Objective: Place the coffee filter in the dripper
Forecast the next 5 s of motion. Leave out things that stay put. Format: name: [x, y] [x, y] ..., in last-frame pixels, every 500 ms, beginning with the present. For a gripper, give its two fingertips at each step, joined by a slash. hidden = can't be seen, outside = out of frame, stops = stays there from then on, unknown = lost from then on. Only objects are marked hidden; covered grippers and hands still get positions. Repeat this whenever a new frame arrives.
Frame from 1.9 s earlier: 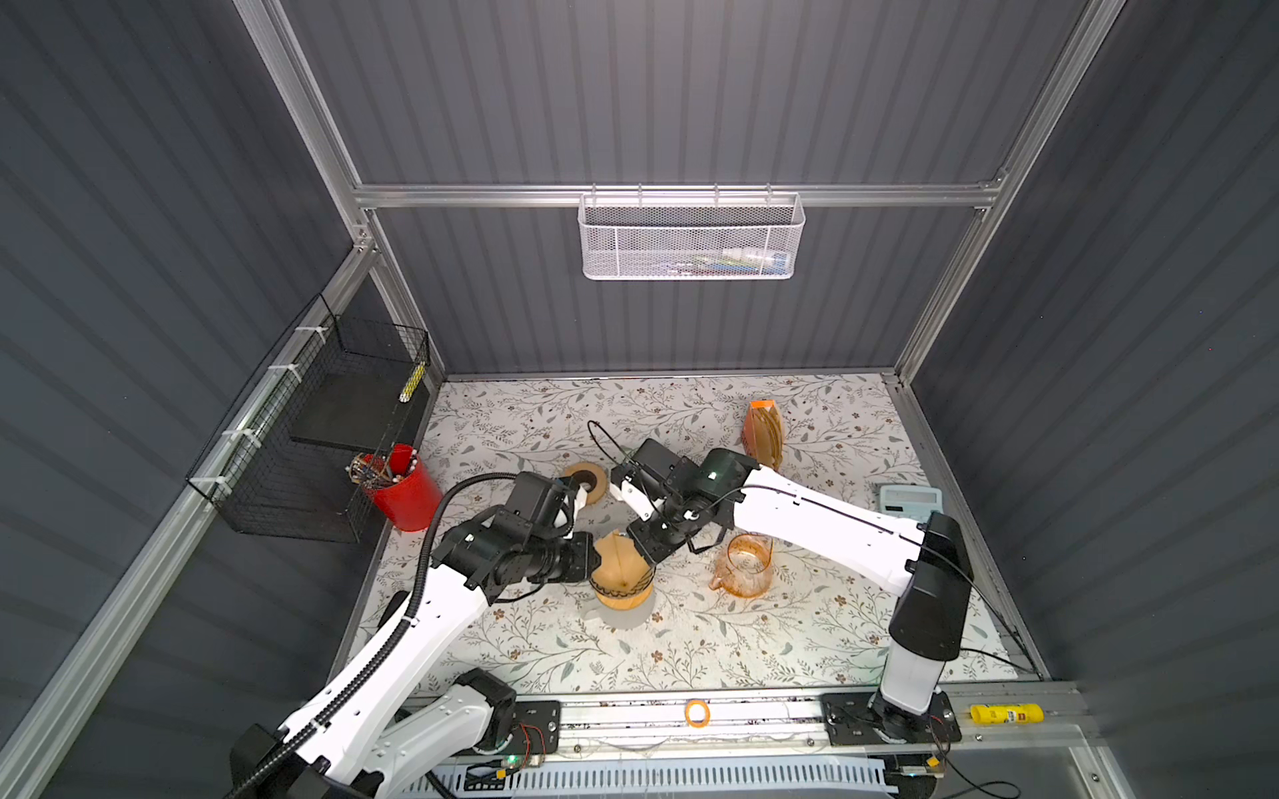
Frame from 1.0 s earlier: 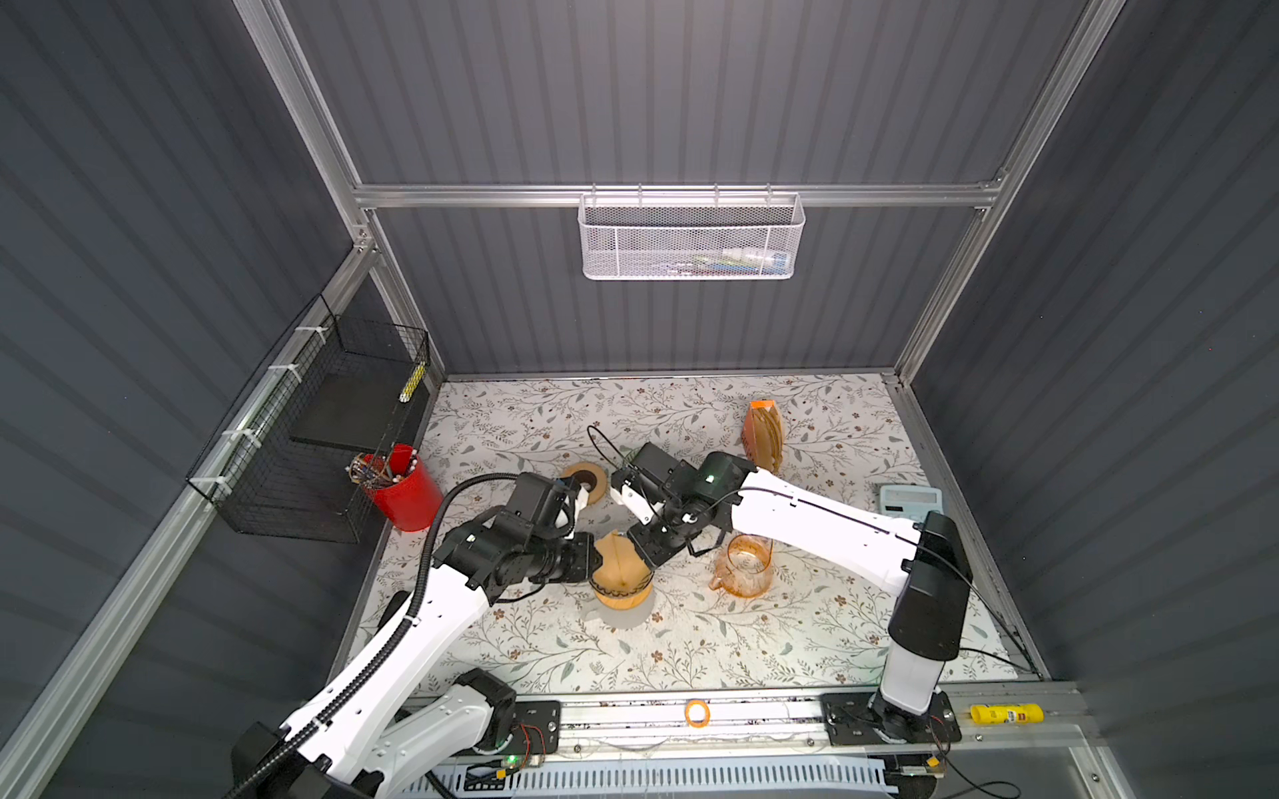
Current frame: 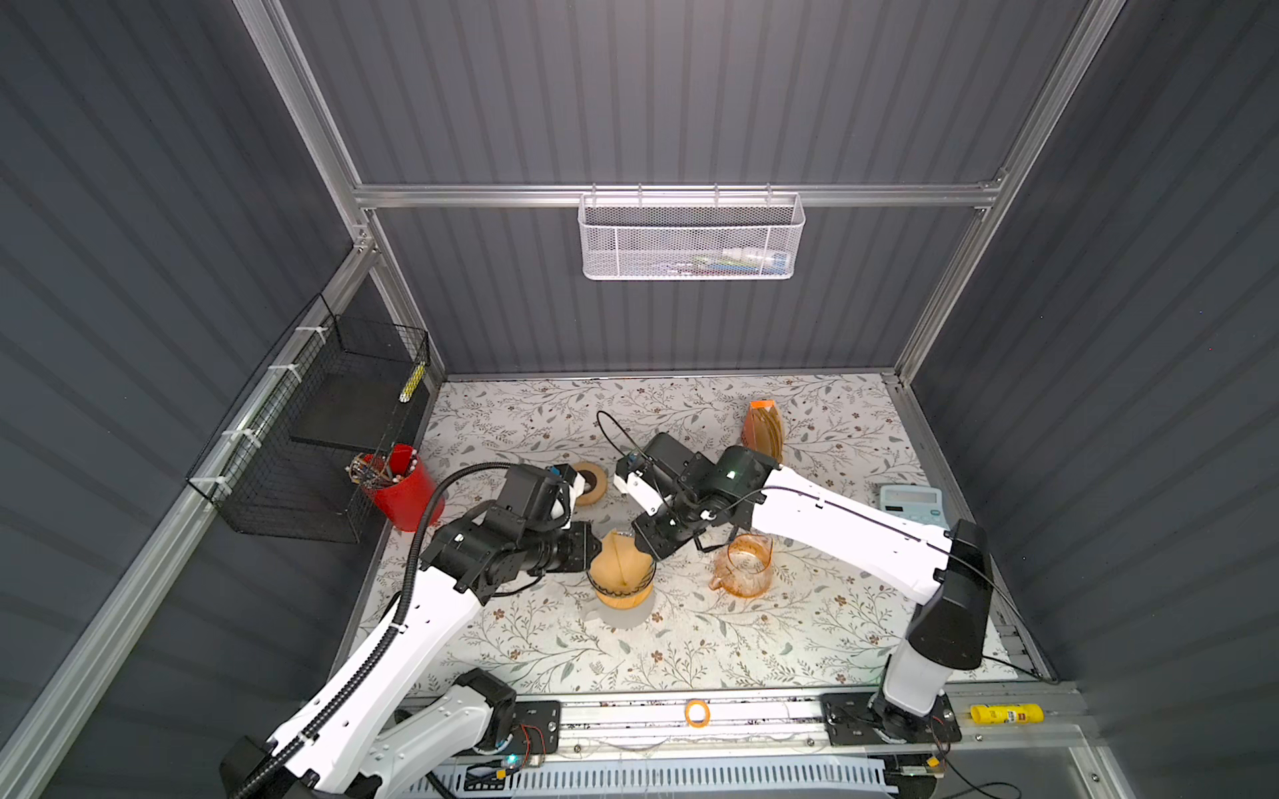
robot's left gripper: [594, 545]/[600, 545] [579, 506]/[599, 505] [589, 481]/[615, 480] [579, 477]/[604, 476] stops
robot's right gripper: [637, 548]/[646, 541] [693, 531]/[711, 525] [711, 567]/[734, 567] [707, 566]/[729, 570] [709, 570]/[732, 576] [711, 576]/[733, 583] [728, 587]/[748, 594] [746, 595]/[766, 600] [767, 599]/[784, 602] [771, 590]/[785, 590] [768, 586]/[781, 585]

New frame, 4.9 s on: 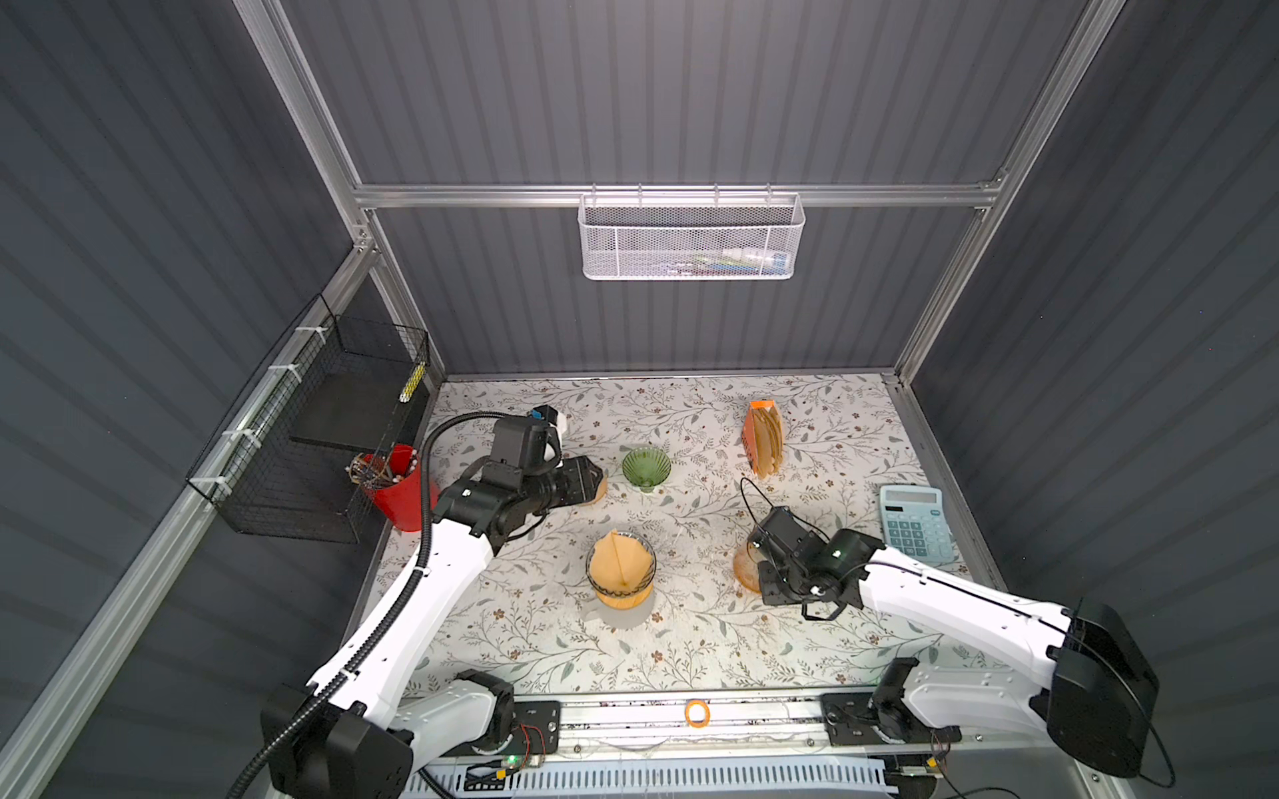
orange glass pitcher: [759, 565] [759, 565] [753, 567] [727, 575] [713, 585] [713, 586] [713, 587] [714, 583] [715, 579] stops
robot's right gripper: [769, 584]/[782, 584] [770, 587]/[778, 587] [764, 588]/[772, 587] [741, 597]/[748, 594] [727, 608]/[734, 604] [726, 609]/[739, 602] [739, 614]/[754, 606] [749, 605]/[765, 598] [749, 592]/[765, 586] [750, 579]/[766, 573] [751, 534]/[771, 532]

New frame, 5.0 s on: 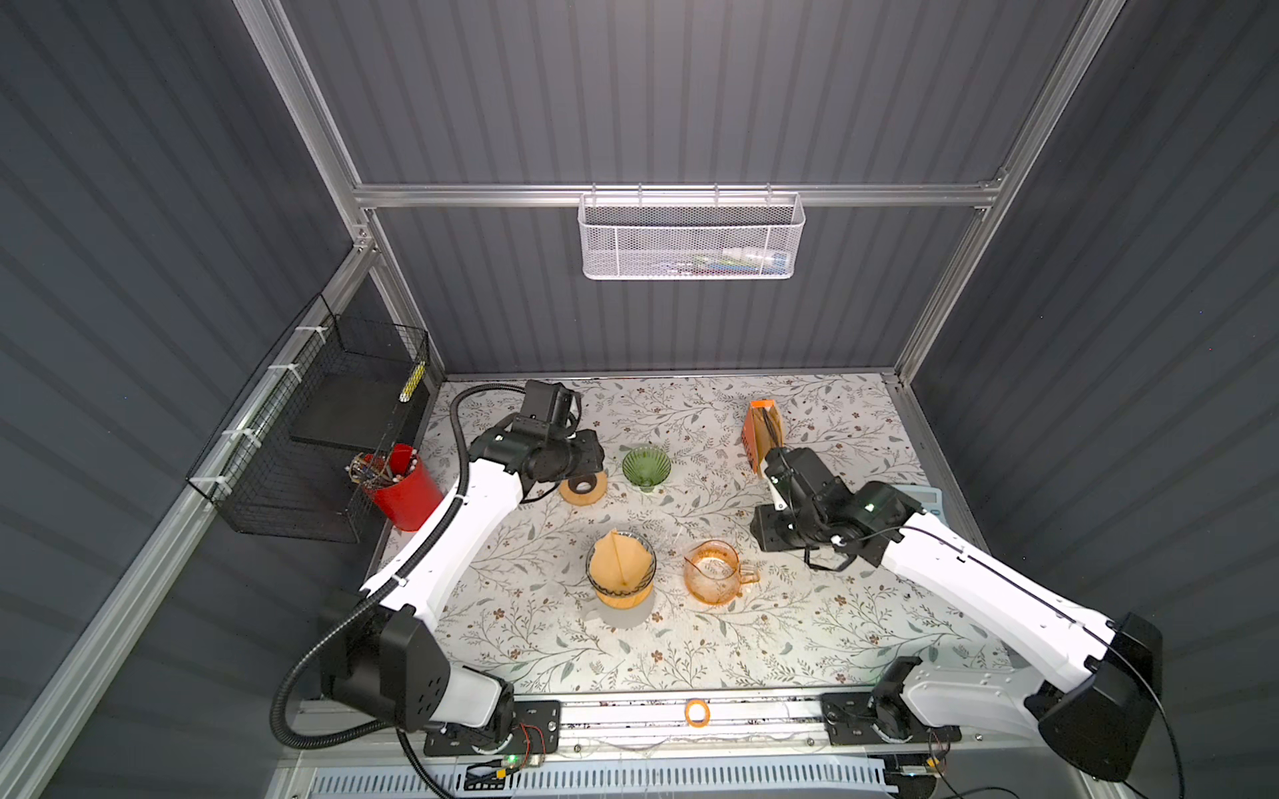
wooden ring holder: [583, 481] [583, 481] [583, 481] [583, 481] [583, 481] [585, 458] [590, 433] [633, 426] [696, 476] [721, 519] [719, 531]
robot's left gripper: [575, 456]/[600, 451] [548, 464]/[575, 456] [560, 486]/[583, 478] [552, 488]/[572, 478] [558, 489]/[574, 482] [561, 474]/[573, 468] [569, 438]/[581, 433] [609, 429]/[623, 426] [678, 466]/[692, 468] [696, 510]/[711, 515] [697, 526]/[711, 532]
robot's right gripper: [751, 530]/[772, 528] [740, 486]/[759, 486] [736, 473]/[754, 474] [731, 463]/[748, 464] [729, 459]/[746, 461] [731, 458]/[748, 460] [742, 459]/[759, 461] [759, 459]/[777, 461] [790, 464]/[809, 468] [793, 471]/[811, 476] [790, 474]/[808, 479]

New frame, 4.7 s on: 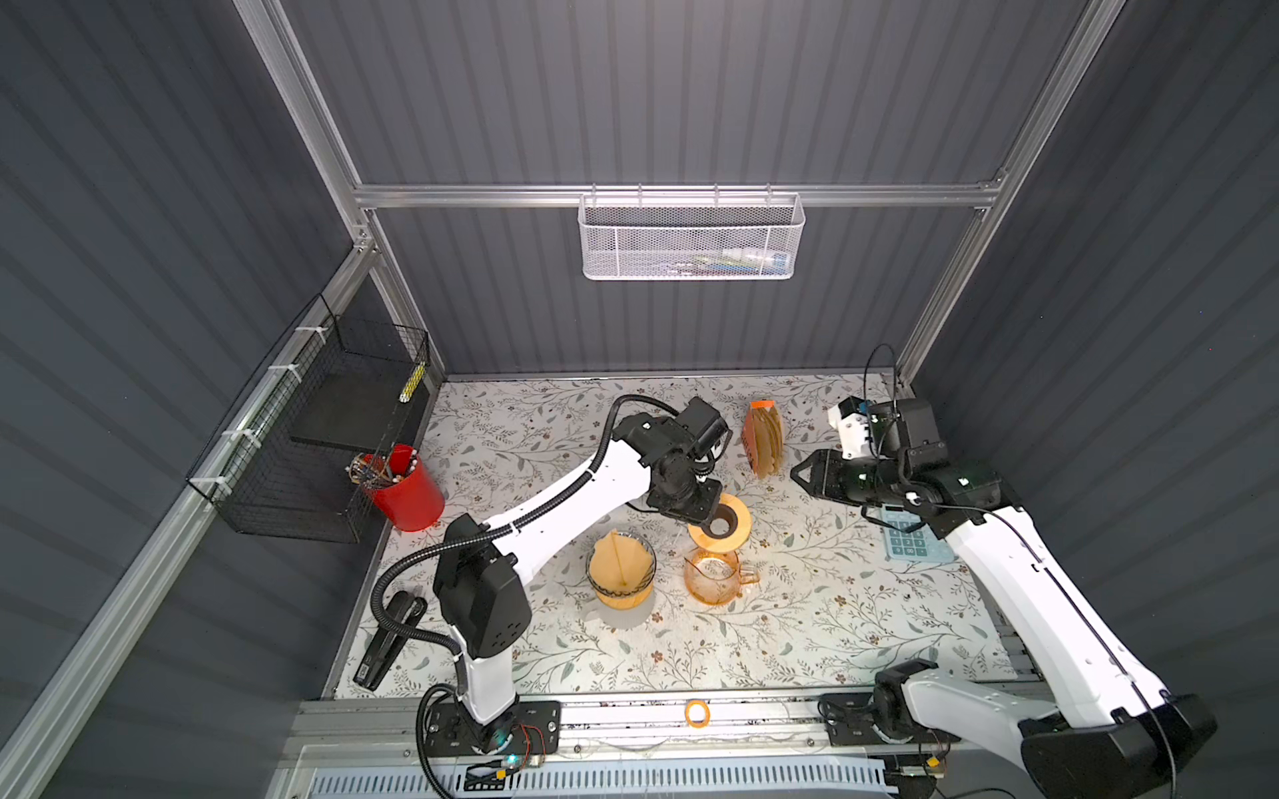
wooden ring holder: [719, 523] [719, 534] [719, 545] stops
robot's left gripper: [695, 514]/[710, 519] [695, 531]/[710, 537] [697, 538]/[712, 543] [696, 546]/[710, 551] [695, 542]/[710, 548] [693, 544]/[707, 549] [691, 542]/[709, 549] [689, 537]/[708, 544] [685, 520]/[705, 527] [666, 469]/[687, 472] [616, 432]/[636, 428]
robot's right gripper: [792, 473]/[810, 478] [790, 475]/[808, 480] [789, 476]/[807, 481] [789, 476]/[807, 482] [788, 476]/[805, 482] [786, 476]/[804, 481] [786, 475]/[803, 481] [785, 474]/[802, 479] [784, 473]/[802, 479] [765, 471]/[781, 477] [705, 450]/[723, 452]

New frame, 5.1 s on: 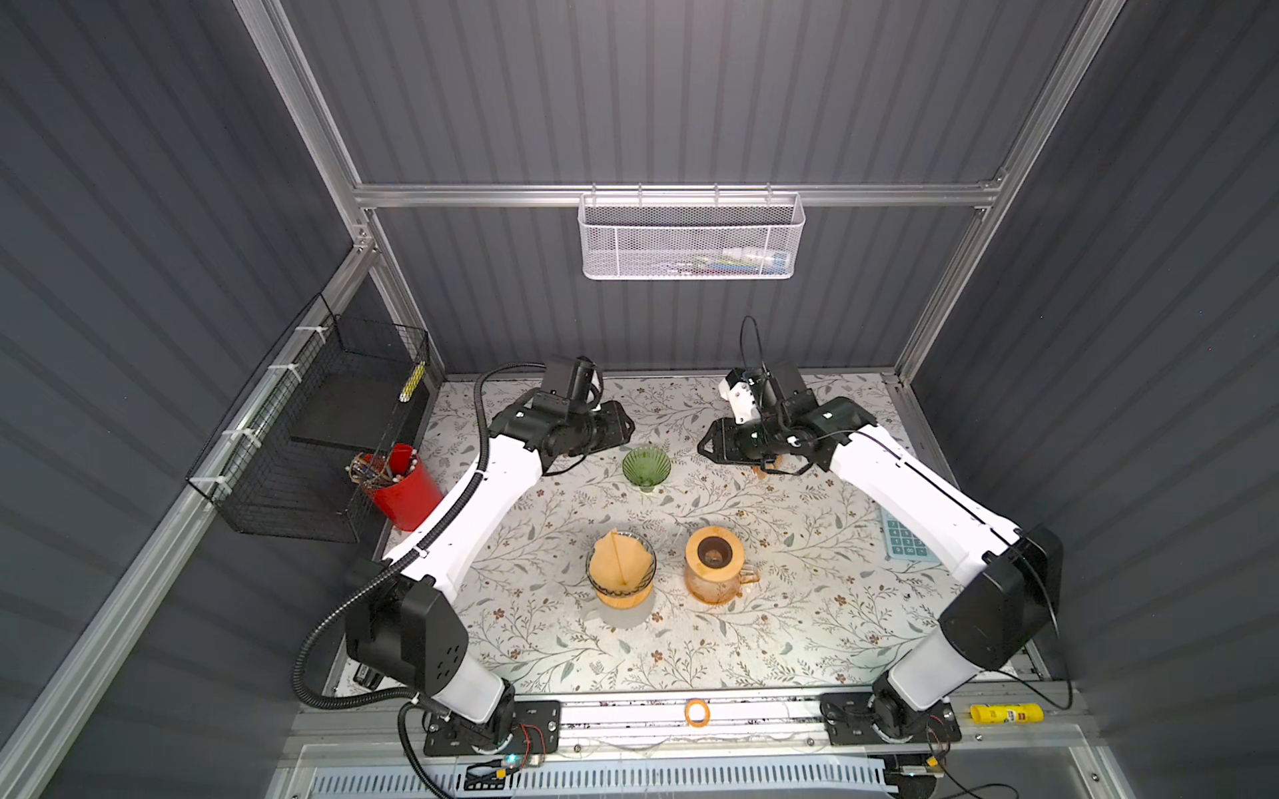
green glass dripper: [646, 467] [646, 467] [646, 467] [646, 467] [646, 468] [647, 470] [648, 464] [663, 453] [697, 474] [717, 508] [720, 525]
robot's left gripper: [613, 429]/[632, 424] [607, 424]/[625, 417] [606, 428]/[623, 421] [605, 441]/[623, 434] [603, 446]/[621, 439] [602, 446]/[619, 439] [601, 447]/[618, 440] [601, 446]/[618, 439] [617, 435]/[633, 431] [659, 454]/[675, 453] [674, 490]/[690, 490]
robot's right gripper: [698, 449]/[716, 451] [671, 458]/[690, 458] [661, 465]/[679, 465] [657, 471]/[673, 470] [660, 473]/[670, 473] [662, 468]/[664, 468] [663, 466]/[665, 465] [679, 448]/[681, 448] [719, 466]/[721, 466] [742, 508]/[743, 508] [740, 524]/[742, 524]

